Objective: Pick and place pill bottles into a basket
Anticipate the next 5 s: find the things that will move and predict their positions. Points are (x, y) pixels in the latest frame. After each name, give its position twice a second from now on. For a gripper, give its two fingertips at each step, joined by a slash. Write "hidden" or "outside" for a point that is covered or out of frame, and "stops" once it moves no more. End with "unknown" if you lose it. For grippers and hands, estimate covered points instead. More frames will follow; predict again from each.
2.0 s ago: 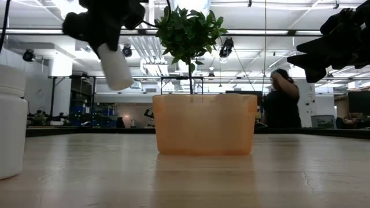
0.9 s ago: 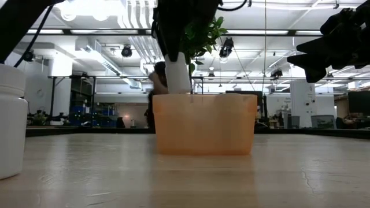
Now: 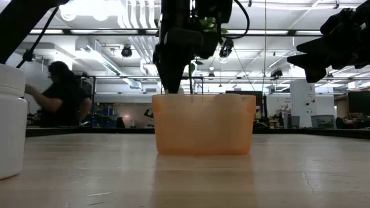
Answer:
robot's left gripper: (172, 94)/(175, 93) (170, 97)/(173, 97) (171, 96)/(174, 96) (172, 96)/(174, 96) (172, 96)/(175, 96) (173, 95)/(177, 95) (170, 72)/(180, 65) (153, 52)/(168, 43) (120, 32)/(145, 20) (74, 25)/(103, 13) (12, 20)/(50, 1)

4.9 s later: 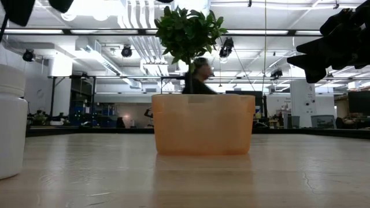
white pill bottle: (7, 122) (7, 122) (8, 122) (9, 123) (17, 117) (48, 87) (101, 76) (154, 64) (176, 70) (177, 87) (177, 101)
robot's left gripper: (24, 16)/outside outside/(1, 22) outside outside outside/(9, 62) (61, 38)/(71, 16) (137, 21)/(145, 1) (169, 36)/(175, 23) (166, 51)/(169, 42) (168, 66)/(170, 61) (176, 88)/(178, 85)

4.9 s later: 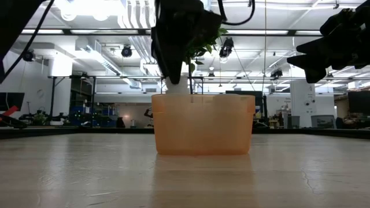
robot's left gripper: (175, 83)/(178, 79) (179, 97)/(182, 95) (178, 99)/(181, 97) (178, 99)/(181, 96) (177, 96)/(180, 93) (179, 90)/(183, 86) (202, 42)/(201, 27) (176, 43)/(174, 29) (136, 36)/(131, 22) (111, 14)/outside (88, 8)/outside

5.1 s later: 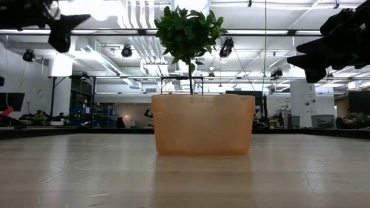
robot's left gripper: (88, 11)/outside outside outside (91, 39)/(79, 26) (91, 58)/(80, 47) stops

